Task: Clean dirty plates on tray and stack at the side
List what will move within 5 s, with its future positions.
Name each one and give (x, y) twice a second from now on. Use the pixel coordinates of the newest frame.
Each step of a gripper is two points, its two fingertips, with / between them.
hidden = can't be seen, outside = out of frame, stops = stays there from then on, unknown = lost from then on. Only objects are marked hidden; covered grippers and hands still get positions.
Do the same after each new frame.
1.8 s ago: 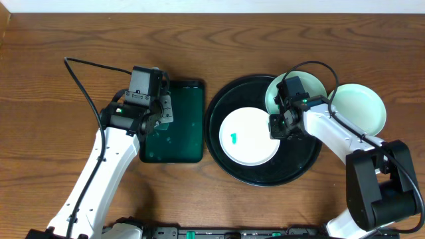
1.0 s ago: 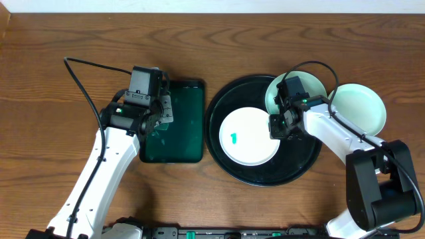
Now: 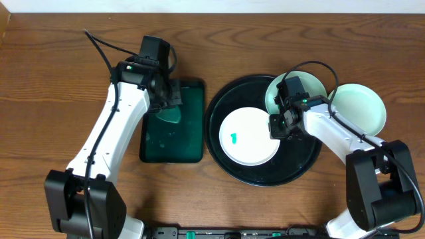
green sponge: (169, 111) (195, 119) (220, 128) (230, 131) (229, 132) (229, 133) (230, 135) (238, 139) (238, 136) (233, 135) (234, 139)
robot's left gripper: (170, 100)/(172, 100) (211, 107)/(213, 107) (229, 118)/(231, 118) (229, 120)/(231, 120) (229, 121)/(231, 120) (226, 124)/(227, 124) (230, 126)/(231, 126) (238, 128)/(239, 128) (245, 120)/(246, 121) (232, 127)/(233, 127) (239, 131)/(241, 131)

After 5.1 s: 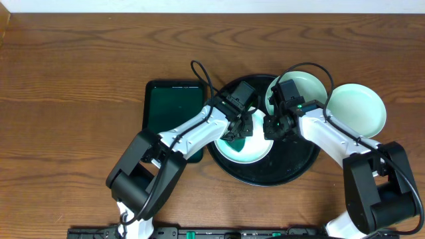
green sponge: (235, 139) (237, 135) (228, 137) (231, 140) (242, 137) (232, 134) (230, 138) (234, 139) (232, 137) (228, 134) (219, 131)
robot's left gripper: (241, 132)/(243, 132) (237, 124)/(239, 124) (227, 128)/(228, 128) (233, 132)/(235, 132) (245, 125)/(246, 125) (231, 123)/(233, 123) (231, 132)/(233, 132) (248, 135)/(249, 135) (231, 125)/(233, 125) (227, 122)/(229, 122) (235, 126)/(237, 127)

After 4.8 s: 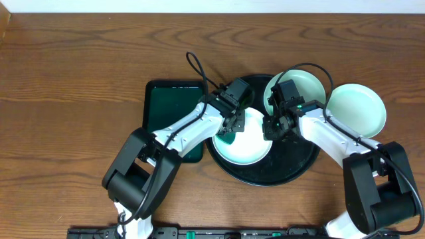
white plate: (242, 135) (242, 135) (242, 135) (241, 135) (240, 135) (240, 135) (240, 135) (241, 135) (247, 133) (250, 123) (239, 111)
green sponge: (226, 132) (208, 128) (187, 125) (164, 130) stops
robot's left gripper: (231, 124)/(232, 124) (245, 127)/(247, 127) (182, 113)/(184, 113) (163, 122)/(164, 122) (155, 123)/(172, 119) (117, 106)/(140, 96) (97, 116)/(122, 101) stops
robot's right gripper: (269, 132)/(269, 132) (269, 132)/(269, 132) (269, 132)/(269, 132) (269, 132)/(269, 132) (266, 134)/(268, 134) (267, 134)/(267, 134) (267, 134)/(268, 134) (268, 135)/(268, 135) (277, 129)/(277, 129) (280, 122)/(280, 122) (268, 108)/(268, 108)

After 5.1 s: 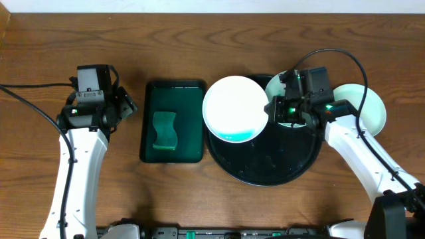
white plate: (236, 109) (238, 114) (248, 129) (254, 126) (232, 108) (208, 96) (200, 96) (197, 96) (194, 85) (192, 84) (187, 84)
robot's right gripper: (265, 108)/(265, 108) (268, 119)/(268, 119) (280, 136)/(280, 136) (284, 127)/(284, 127) (262, 107)/(262, 107) (237, 96)/(237, 96) (230, 95)/(230, 95) (228, 95)/(228, 95) (224, 82)/(224, 82) stops

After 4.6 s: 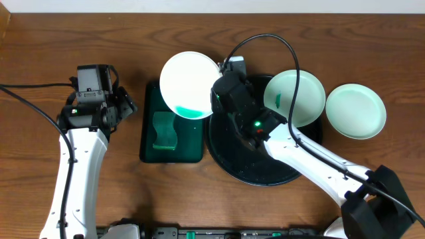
white plate: (191, 85) (186, 84) (180, 83) (176, 76) (176, 64) (178, 61) (175, 62) (175, 62) (173, 64) (170, 66) (174, 77)
robot's right gripper: (222, 81)/(222, 81) (222, 81)/(222, 81) (211, 73)/(211, 73) (201, 65)/(201, 65) (196, 55)/(196, 55) (193, 55)/(193, 55) (191, 57)/(191, 57) (191, 57)/(191, 57) (189, 57)/(189, 57) (189, 58)/(189, 58) (193, 68)/(193, 68)

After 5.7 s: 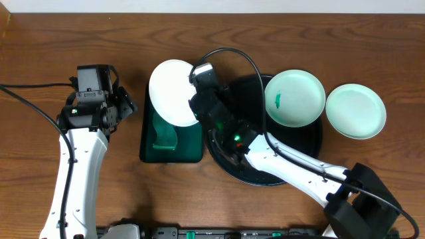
white plate: (177, 93) (208, 75) (275, 65) (349, 66) (365, 79) (365, 94) (367, 110) (364, 112) (358, 111) stops
robot's right gripper: (205, 81)/(205, 81) (235, 66)/(235, 66) (329, 60)/(329, 60) (395, 78)/(395, 78) (408, 91)/(408, 91) (403, 106)/(403, 106) (403, 121)/(403, 121) (391, 124)/(391, 124) (371, 108)/(389, 118) (331, 87)/(353, 90) (318, 86)/(339, 87)

